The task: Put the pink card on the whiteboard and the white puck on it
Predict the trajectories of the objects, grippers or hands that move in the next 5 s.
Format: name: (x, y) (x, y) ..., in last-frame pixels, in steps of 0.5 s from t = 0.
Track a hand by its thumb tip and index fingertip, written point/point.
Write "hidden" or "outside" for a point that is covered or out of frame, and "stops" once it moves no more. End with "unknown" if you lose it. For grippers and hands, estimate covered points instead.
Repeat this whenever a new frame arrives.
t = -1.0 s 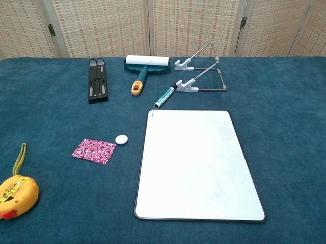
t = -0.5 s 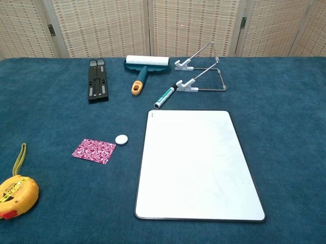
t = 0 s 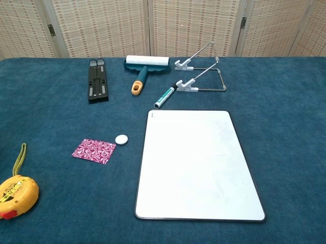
pink patterned card: (94, 151) (94, 151) (94, 151) (94, 151) (94, 151) (94, 151) (95, 144) (129, 139) (168, 147) (178, 159) (182, 164)
silver and black robot hand: outside (40, 127)/(65, 90) (70, 149)/(98, 117) (80, 158)/(103, 133) (83, 160)/(104, 139) (85, 161)/(103, 141) (84, 154)/(103, 133) (117, 149)/(138, 127) (160, 159)/(180, 136) (153, 154)/(173, 131) (127, 149)/(143, 132)

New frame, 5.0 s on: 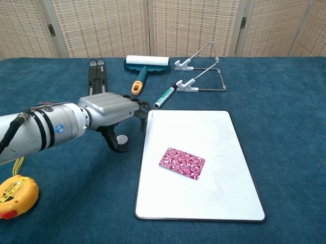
white round puck: (121, 139) (121, 139) (121, 139) (120, 138) (143, 140) (169, 148) (185, 154) (190, 160) stops
silver and black robot hand: (127, 149)/(143, 132) (117, 146)/(128, 132) (120, 145)/(127, 135) (118, 144)/(124, 135) (140, 147)/(149, 136) (165, 155)/(174, 143) (181, 161)/(191, 149) (176, 151)/(192, 130) (125, 117)/(141, 88) (66, 96)/(79, 67) outside

